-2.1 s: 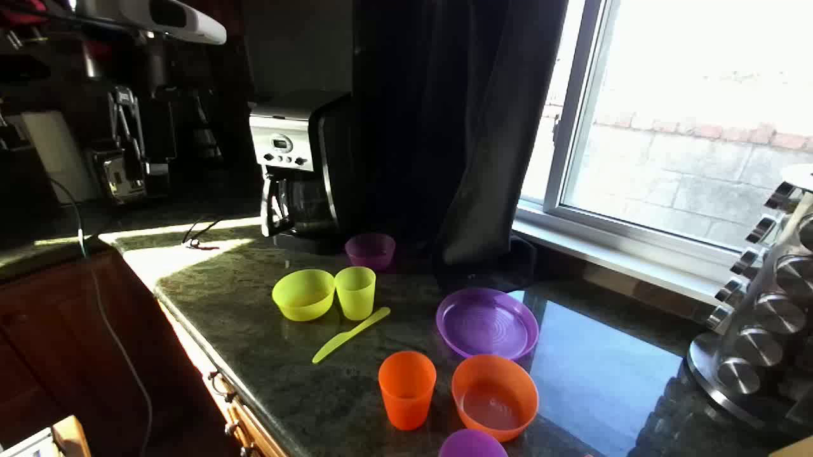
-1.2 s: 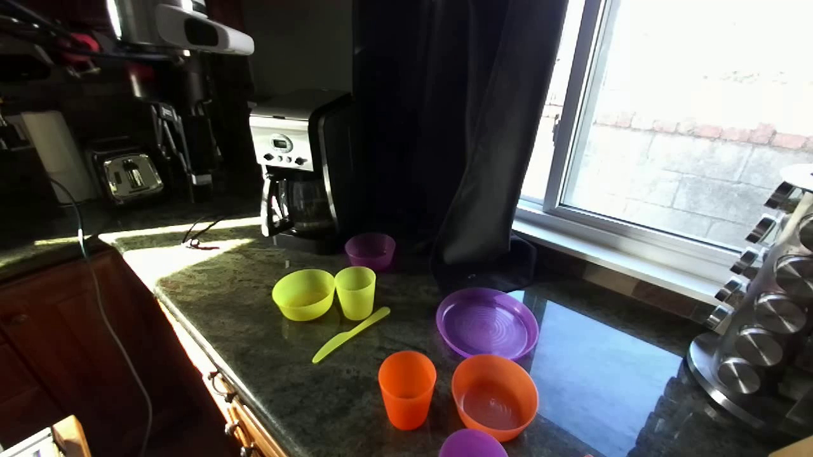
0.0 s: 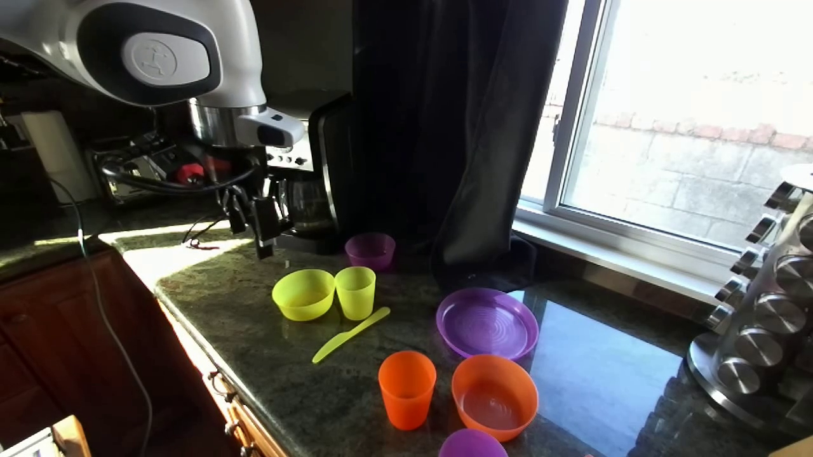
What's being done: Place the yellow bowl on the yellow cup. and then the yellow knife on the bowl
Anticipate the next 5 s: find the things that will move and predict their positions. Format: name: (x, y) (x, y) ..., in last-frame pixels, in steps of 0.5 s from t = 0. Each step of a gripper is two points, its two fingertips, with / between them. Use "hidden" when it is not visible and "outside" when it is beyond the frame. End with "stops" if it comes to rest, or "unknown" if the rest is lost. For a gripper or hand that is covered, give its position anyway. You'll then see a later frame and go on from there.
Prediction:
yellow bowl: (304, 294) (304, 294) (304, 294) (304, 294) (304, 294) (304, 294) (303, 293) (292, 293) (292, 279) (299, 260) (311, 247)
gripper: (267, 256)/(241, 233) (276, 269)/(249, 248) (296, 287)/(269, 267) (304, 305)/(278, 285) (307, 311)/(284, 289) (308, 315)/(288, 294) (305, 315)/(296, 304) (304, 306)/(303, 305) (307, 291)/(307, 290) (307, 262)/(306, 261) (322, 252)/(321, 251)

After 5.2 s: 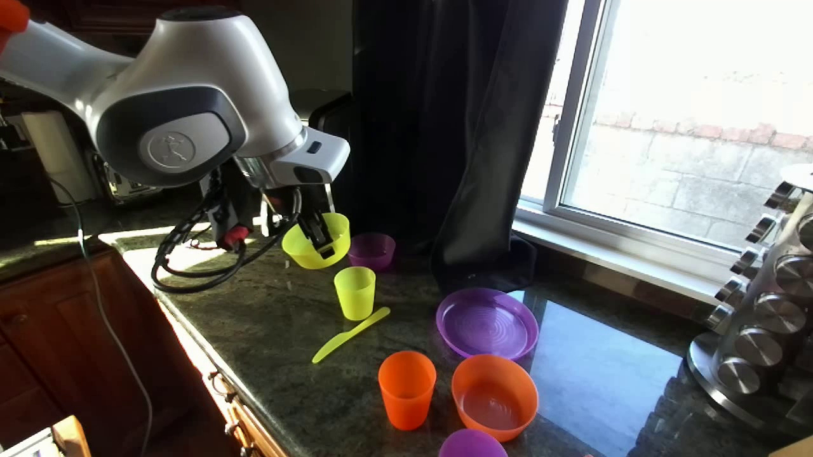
yellow bowl: (316, 241) (326, 246) (331, 254) (337, 253) (341, 255) (344, 258) (349, 260) stops
gripper: (329, 255)/(328, 254) (337, 264)/(336, 262) (341, 274)/(340, 272) (343, 273)/(343, 271) (349, 276)/(348, 274) (350, 278)/(349, 277) (354, 281)/(354, 280) stops

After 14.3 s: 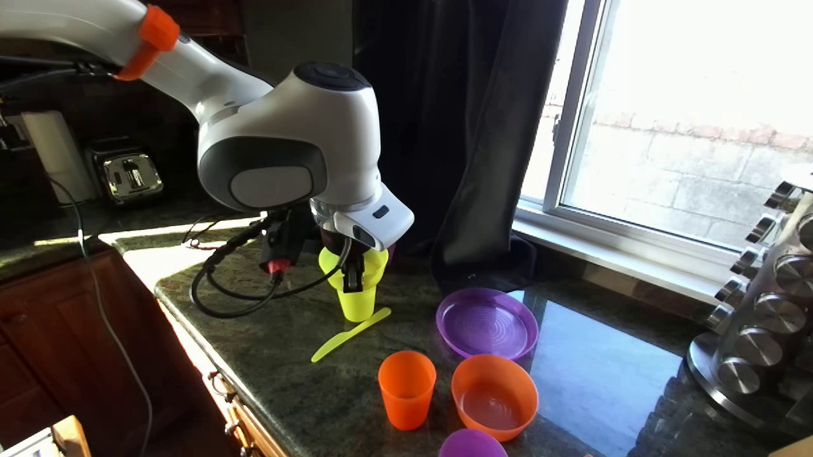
gripper: (356, 290)/(356, 289) (354, 291)/(354, 288) (353, 303)/(352, 276) (352, 300)/(348, 259) (318, 318)/(309, 275) (315, 336)/(291, 295) (326, 336)/(295, 302) (337, 342)/(306, 310) (350, 344)/(317, 317) (347, 350)/(316, 327) (343, 350)/(329, 340)

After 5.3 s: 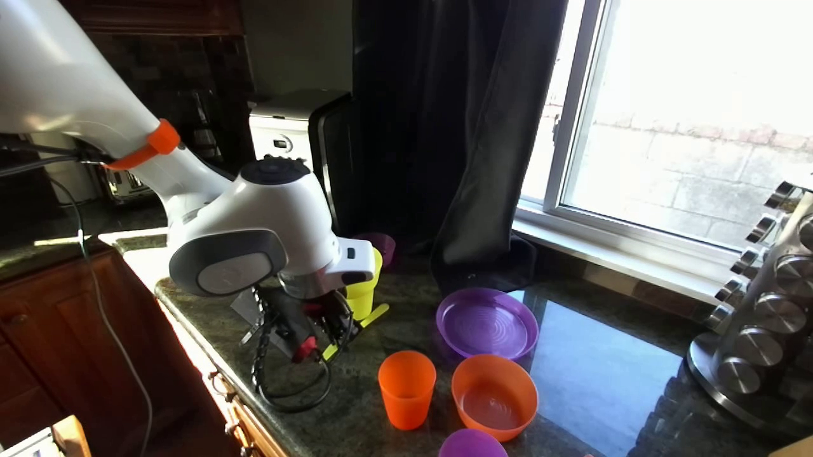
yellow plastic knife: (353, 333) (354, 335) (341, 351) (327, 361) (323, 363) (323, 363) (323, 363) (326, 364) (322, 366) (306, 361) (302, 341)
gripper: (342, 344)/(337, 340) (342, 345)/(342, 345) (332, 365)/(332, 365) (310, 379)/(309, 378) (324, 371)/(306, 352) (345, 363)/(314, 336) (346, 365)/(322, 345) (341, 361)/(335, 356) (338, 361)/(332, 356) (322, 358)/(316, 353) (319, 342)/(313, 336)

